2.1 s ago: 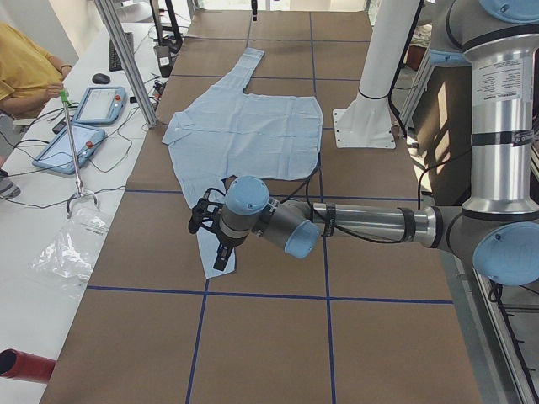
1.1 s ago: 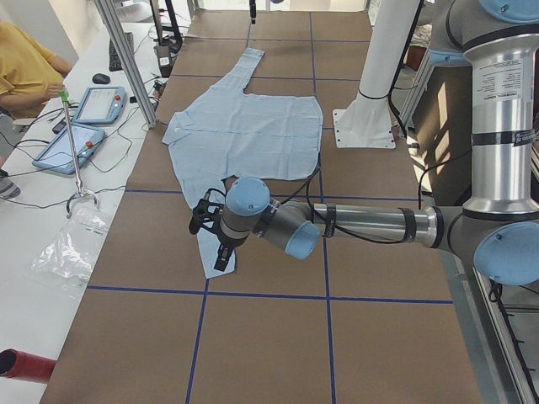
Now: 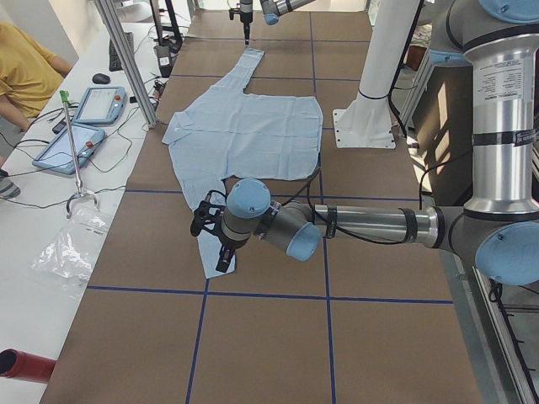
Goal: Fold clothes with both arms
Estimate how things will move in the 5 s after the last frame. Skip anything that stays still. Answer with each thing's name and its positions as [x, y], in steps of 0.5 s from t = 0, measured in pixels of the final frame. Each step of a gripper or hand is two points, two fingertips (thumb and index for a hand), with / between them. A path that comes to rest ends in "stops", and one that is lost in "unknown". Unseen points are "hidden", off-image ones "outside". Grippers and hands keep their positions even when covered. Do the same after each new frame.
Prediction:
robot's right gripper: [248, 46]/[247, 39] [248, 48]/[247, 42] [249, 50]/[248, 45] [249, 51]/[248, 47] [249, 50]/[249, 50] [248, 49]/[248, 49] [241, 72]/[241, 72] [226, 97]/[226, 97] [213, 117]/[213, 117] [211, 127]/[211, 127] [214, 130]/[214, 130]

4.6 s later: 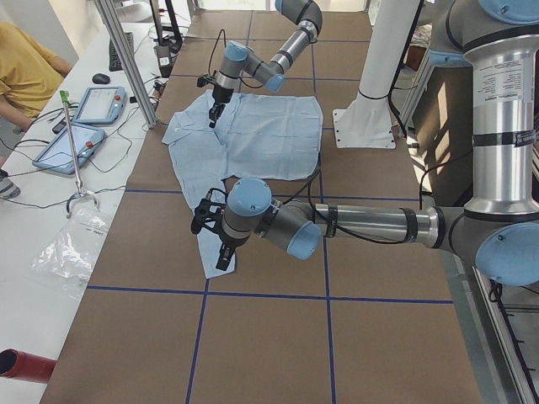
hand on the left: [29, 125]/[26, 131] [29, 125]/[26, 131] [29, 125]/[26, 131] [29, 125]/[26, 131] [29, 125]/[26, 131] [29, 125]/[26, 131] [29, 125]/[26, 131] [29, 125]/[26, 131] [29, 125]/[26, 131] [28, 119]/[24, 125] [13, 74]/[10, 73]
robot's left gripper: [221, 263]/[231, 235] [221, 263]/[231, 235] [220, 262]/[229, 235] [210, 262]/[219, 235] [213, 263]/[218, 237] [225, 270]/[228, 245] [232, 275]/[234, 253] [233, 275]/[235, 256] [232, 274]/[234, 256] stops
robot's right gripper: [212, 128]/[212, 128] [214, 131]/[214, 131] [213, 133]/[216, 130] [209, 128]/[218, 122] [214, 108]/[223, 103] [222, 96]/[230, 92] stops

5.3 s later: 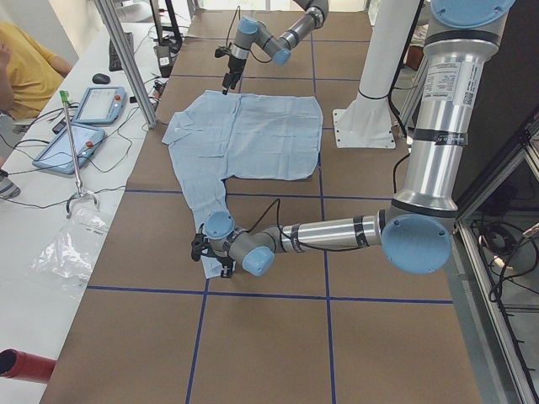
light blue shirt: [237, 148] [238, 147] [239, 145] [240, 143] [241, 140] [243, 137] stops
hand on the left: [5, 49]/[2, 44] [4, 43]/[1, 37] [4, 37]/[1, 30] [6, 41]/[3, 35] [15, 79]/[12, 78] [25, 116]/[22, 120] [28, 126]/[25, 132] stops
robot's left gripper: [230, 274]/[232, 260] [231, 266]/[231, 264] [223, 241]/[223, 241] [214, 170]/[214, 170] [220, 115]/[220, 115] [229, 94]/[229, 94] [232, 92]/[231, 83] [240, 93]/[237, 74] [230, 122]/[230, 103] [230, 134]/[230, 115] [235, 139]/[234, 120]
robot's right gripper: [225, 95]/[232, 90] [225, 95]/[232, 90] [225, 95]/[233, 90] [230, 86]/[235, 81] [232, 79]/[237, 73] [237, 76]/[241, 70] [237, 76]/[241, 70] [248, 85]/[252, 79] [275, 97]/[280, 92] [301, 103]/[306, 95] [308, 104]/[312, 96]

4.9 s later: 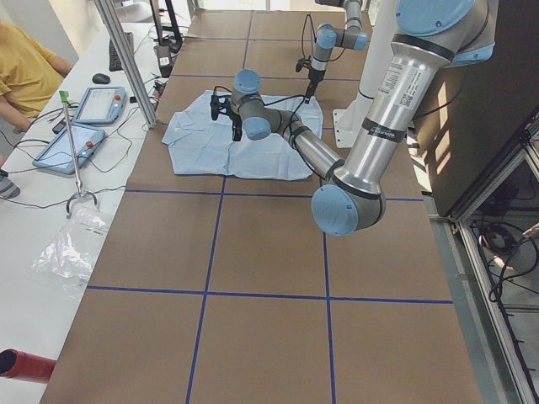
robot's left gripper: [234, 139]/[234, 120] [235, 138]/[235, 119] [236, 138]/[236, 118] [237, 136]/[236, 117] [251, 142]/[249, 122] [286, 167]/[283, 148] [302, 174]/[297, 156] [307, 178]/[301, 162] [306, 178]/[302, 166] [307, 178]/[305, 171] [310, 179]/[307, 170]
robot's right gripper: [307, 104]/[311, 96] [309, 104]/[314, 95] [310, 104]/[314, 98] [312, 99]/[312, 99] [314, 94]/[314, 94] [315, 94]/[316, 94] stops

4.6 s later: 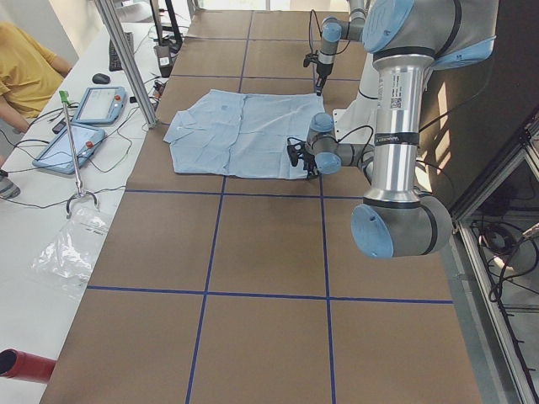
light blue shirt: [245, 136] [245, 134] [246, 133] [246, 131] [244, 131] [240, 131] [233, 132] [227, 133] [222, 133] stops
robot's left gripper: [308, 179]/[305, 171] [310, 179]/[307, 171] [310, 171]/[310, 171] [315, 153]/[315, 153] [322, 136]/[322, 136] [300, 123]/[300, 123] [270, 121]/[270, 121] [245, 126]/[245, 126] [217, 138]/[217, 138] [197, 150]/[197, 150] [185, 155]/[185, 155]
robot's right gripper: [319, 96]/[319, 96] [318, 96]/[319, 96] [318, 95]/[318, 95] [318, 88]/[319, 88] [316, 81]/[316, 81] [297, 74]/[297, 74] [274, 60]/[274, 60] [251, 64]/[251, 64] [229, 70]/[229, 70] [214, 77]/[214, 77] [207, 80]/[207, 80]

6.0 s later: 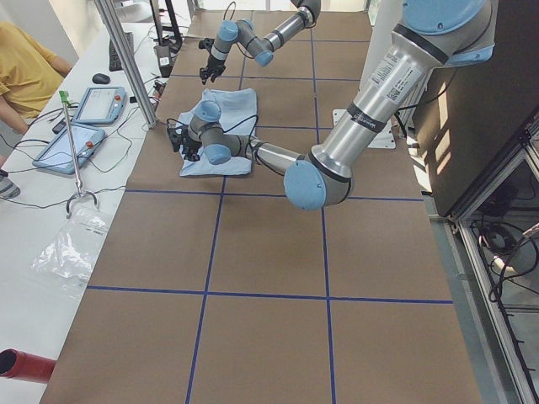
light blue shirt: [217, 134] [217, 134] [217, 134] [218, 133] [222, 132] [225, 130] [238, 126] [264, 120] [283, 115] stops
robot's left gripper: [186, 159]/[184, 154] [186, 155]/[184, 151] [187, 154]/[185, 149] [187, 153]/[185, 148] [185, 151]/[183, 147] [185, 151]/[184, 147] [186, 151]/[185, 146] [195, 143]/[193, 138] [230, 135]/[228, 130] [256, 142]/[252, 136] [267, 153]/[262, 146]
robot's right gripper: [205, 85]/[212, 83] [224, 86]/[236, 82] [241, 90]/[252, 85] [244, 93]/[254, 88] [248, 93]/[251, 91] [255, 87]/[255, 87] [288, 84]/[288, 84] [327, 86]/[328, 86] [341, 86]/[344, 81] [307, 79]/[317, 73] [279, 76]/[289, 70]

